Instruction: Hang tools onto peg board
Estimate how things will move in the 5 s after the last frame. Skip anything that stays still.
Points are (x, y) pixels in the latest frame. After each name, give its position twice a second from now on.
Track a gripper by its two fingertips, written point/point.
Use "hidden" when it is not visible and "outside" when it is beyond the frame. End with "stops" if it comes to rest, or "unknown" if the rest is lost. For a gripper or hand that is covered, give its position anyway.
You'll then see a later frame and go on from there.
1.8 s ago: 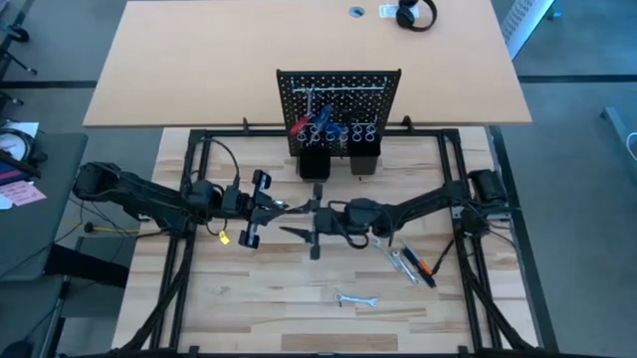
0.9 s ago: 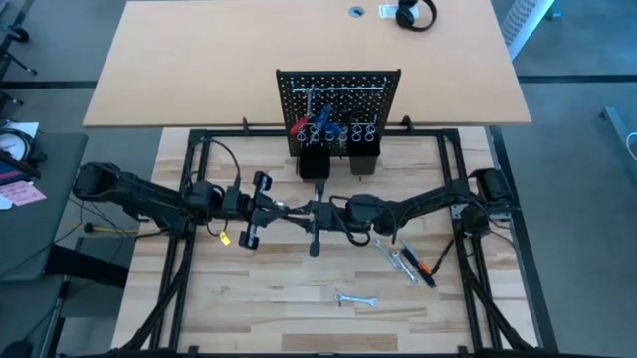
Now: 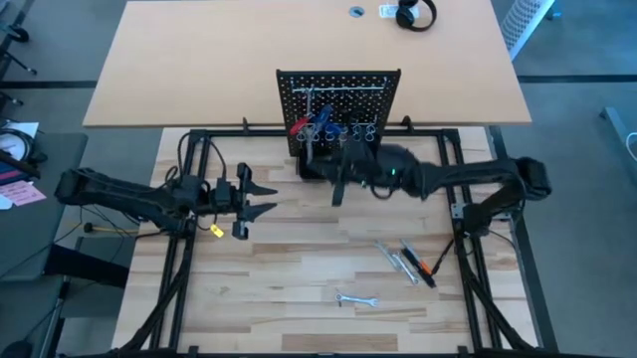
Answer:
silver combination wrench: (310, 143) (320, 108) (323, 102) (325, 104) (325, 106) (325, 107) (320, 125) (283, 193) (257, 226) (248, 228) (248, 228)
robot's right gripper: (308, 164)/(308, 162) (319, 129)/(320, 128) (321, 124)/(321, 123) (322, 123)/(323, 122) (322, 127)/(323, 126) (323, 127)/(324, 125) (323, 127)/(325, 124) (319, 135)/(324, 127) (313, 177)/(315, 164) (330, 141)/(338, 132) (325, 120)/(326, 119)

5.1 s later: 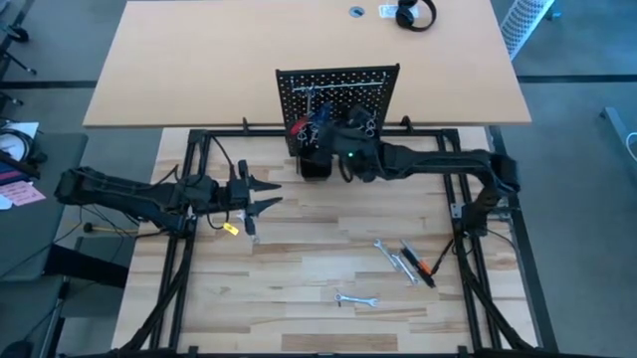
silver combination wrench: (310, 104) (310, 104) (308, 104) hidden (289, 214) stops
robot's left gripper: (281, 186)/(283, 196) (281, 187)/(283, 196) (281, 186)/(283, 196) (281, 186)/(283, 196) (280, 189)/(281, 198) (276, 192)/(278, 202) (270, 214)/(271, 222) (270, 227)/(274, 235) (271, 212)/(277, 222) (272, 218)/(278, 227) (275, 219)/(278, 225)
robot's right gripper: (326, 117)/(327, 116) (331, 114)/(331, 113) (322, 116)/(322, 116) (321, 125)/(321, 124) (315, 152)/(317, 148) (331, 221)/(333, 213) (340, 253)/(346, 238) stops

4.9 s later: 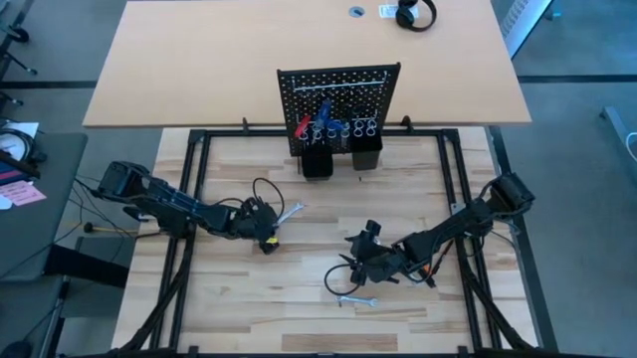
robot's left gripper: (275, 219)/(278, 226) (278, 225)/(278, 226) (267, 227)/(267, 227) (269, 218)/(269, 218) (269, 220)/(269, 220) (271, 222)/(271, 222) (277, 214)/(280, 224) (278, 215)/(280, 224) (282, 216)/(285, 226) (296, 218)/(298, 227) (294, 215)/(297, 224)
robot's right gripper: (339, 254)/(344, 239) (339, 255)/(344, 239) (322, 248)/(324, 232) (297, 228)/(301, 213) (304, 220)/(307, 211) (316, 231)/(316, 231) (317, 240)/(317, 239) (302, 235)/(303, 226) (297, 231)/(298, 220) (298, 242)/(299, 233) (302, 245)/(302, 237)

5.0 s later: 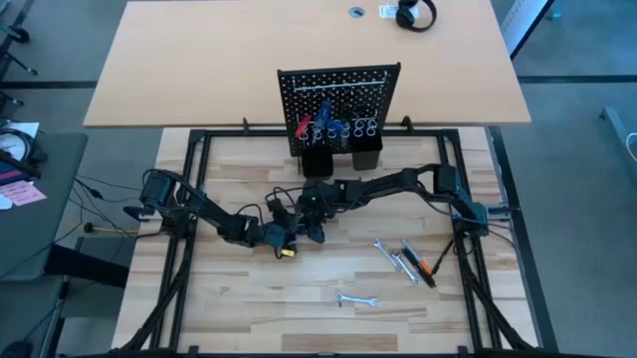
silver combination wrench: hidden hidden (302, 226) (297, 229) (292, 233) (291, 233) (290, 234) (296, 201) (307, 148) (307, 119) (300, 108)
robot's left gripper: (294, 215)/(297, 224) (294, 216)/(297, 226) (264, 202)/(269, 211) (265, 209)/(270, 218) (289, 224)/(290, 237) (306, 223)/(307, 240) (307, 235)/(307, 236) (303, 215)/(303, 215) (312, 152)/(312, 152) (310, 133)/(310, 133) (305, 128)/(305, 128)
robot's right gripper: (302, 245)/(302, 237) (309, 238)/(309, 236) (306, 234)/(307, 233) (280, 213)/(280, 211) (289, 232)/(289, 230) (289, 238)/(289, 237) (289, 238)/(289, 237) (309, 227)/(311, 213) (332, 245)/(331, 230) stops

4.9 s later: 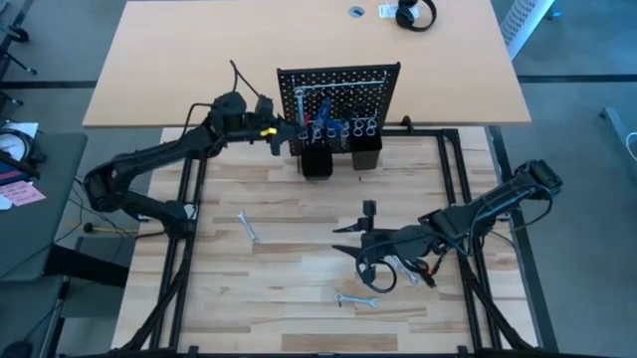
silver combination wrench: (248, 228) (248, 228) (248, 228) (248, 228) (248, 228) (248, 228) (248, 228) hidden hidden hidden (278, 236)
robot's left gripper: (306, 128)/(306, 128) (304, 131)/(304, 131) (299, 124)/(299, 124) (306, 129)/(307, 131) (297, 135)/(298, 137) (286, 148)/(286, 153) (249, 202)/(249, 210) (260, 224)/(257, 235) (260, 229)/(256, 239) (288, 234)/(286, 241) (275, 226)/(272, 232)
robot's right gripper: (333, 246)/(334, 232) (333, 246)/(333, 232) (333, 246)/(333, 232) (333, 247)/(333, 233) (333, 248)/(333, 234) (333, 248)/(333, 234) (321, 258)/(320, 244) (322, 256)/(320, 242) (324, 260)/(323, 247) stops

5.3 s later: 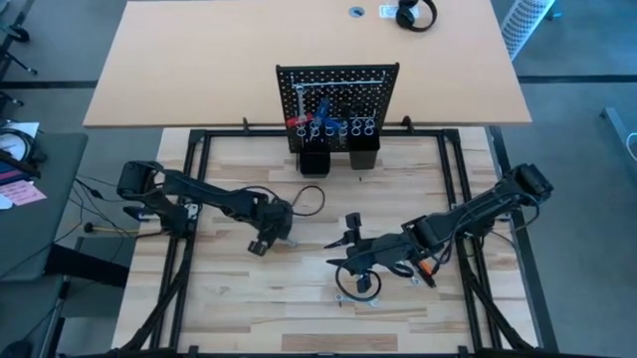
silver combination wrench: (282, 238) (294, 240) (305, 238) (305, 239) (305, 239) (300, 232) (297, 232) (301, 233) (305, 241) (308, 249) (310, 254)
robot's left gripper: (275, 234)/(273, 239) (289, 236)/(289, 236) (292, 234)/(292, 234) (296, 233)/(294, 244) (291, 240)/(291, 241) (292, 226)/(292, 227) (287, 228)/(287, 228) (290, 226)/(290, 226) (292, 224)/(292, 224) (294, 230)/(294, 235) (299, 239)/(299, 244)
robot's right gripper: (327, 262)/(325, 248) (330, 262)/(328, 249) (339, 268)/(338, 255) (336, 260)/(336, 247) (336, 261)/(336, 249) (336, 252)/(337, 241) (320, 243)/(321, 232) (312, 243)/(313, 231) (314, 238)/(314, 238) (310, 240)/(311, 236) (316, 274)/(319, 260)

